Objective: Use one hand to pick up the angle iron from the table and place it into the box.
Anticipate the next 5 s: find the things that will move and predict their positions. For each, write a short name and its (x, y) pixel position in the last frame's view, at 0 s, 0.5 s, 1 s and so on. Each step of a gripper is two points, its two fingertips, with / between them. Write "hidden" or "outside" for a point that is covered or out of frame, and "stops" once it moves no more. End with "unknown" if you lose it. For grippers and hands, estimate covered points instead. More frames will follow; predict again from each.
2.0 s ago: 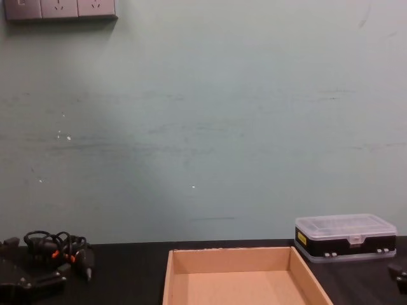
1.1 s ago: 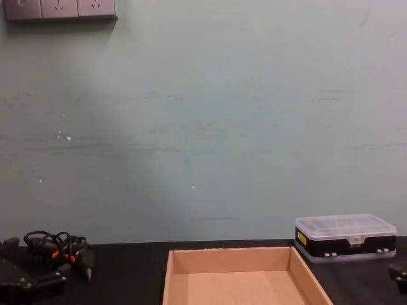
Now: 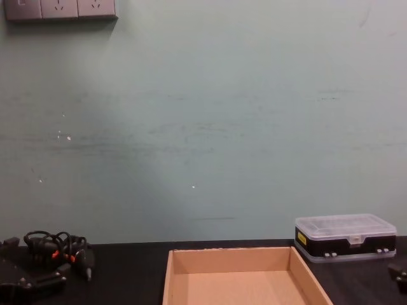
right gripper: (391, 268)/(406, 241) (399, 257)/(406, 234) outside outside outside outside outside outside outside outside outside

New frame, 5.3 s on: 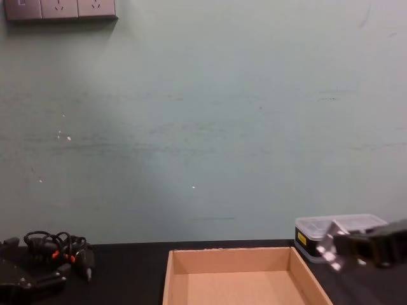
silver metal angle bracket: (340, 247) (309, 251) (285, 260) (283, 282) (280, 297) stops
right gripper: (336, 244)/(351, 239) (304, 250)/(316, 245) (278, 259)/(288, 255) (276, 277)/(289, 272) (272, 287)/(293, 276) (275, 268)/(311, 257) (327, 268)/(369, 247) outside outside outside outside

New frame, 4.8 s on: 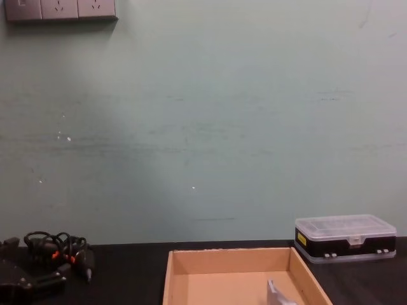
silver metal angle bracket: hidden hidden hidden hidden hidden hidden (332, 304) (270, 268) (238, 266) (226, 277) (223, 292)
right gripper: outside outside outside outside outside outside outside (285, 271)/(297, 265) (251, 268)/(262, 262) (238, 279)/(248, 273) (233, 289)/(244, 281)

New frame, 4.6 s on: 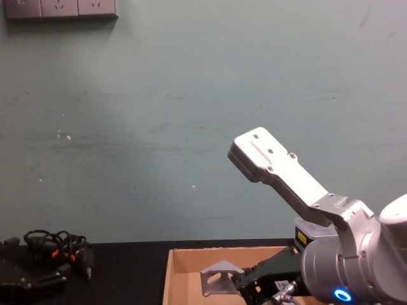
silver metal angle bracket: (223, 279) (223, 295) (226, 302) stops
right gripper: (235, 281)/(245, 275) (232, 291)/(244, 282) (226, 285)/(252, 267) (231, 267)/(275, 240) (250, 282)/(298, 247) (263, 296)/(310, 256) outside outside outside outside outside

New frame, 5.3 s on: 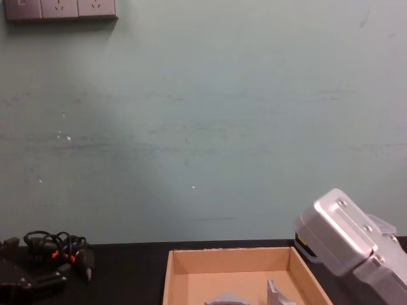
silver metal angle bracket: hidden hidden hidden hidden (298, 227) (278, 228) (251, 238) (240, 260) (240, 273) (245, 283) (249, 291)
right gripper: outside outside outside outside (287, 222)/(314, 209) (266, 224)/(292, 211) (239, 236)/(263, 223) (229, 257)/(252, 244) (228, 270)/(251, 257) (228, 271)/(260, 256) (232, 253)/(277, 230)

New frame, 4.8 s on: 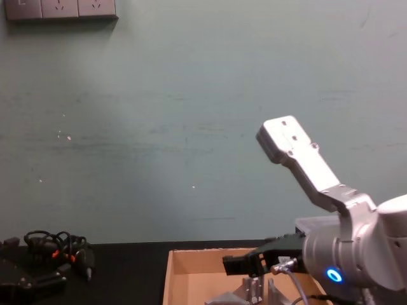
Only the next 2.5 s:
right gripper: (226, 264)/(268, 245) (242, 236)/(289, 208) (292, 201)/(345, 169) (321, 208)/(376, 177) (318, 207)/(374, 175) (317, 207)/(373, 175)

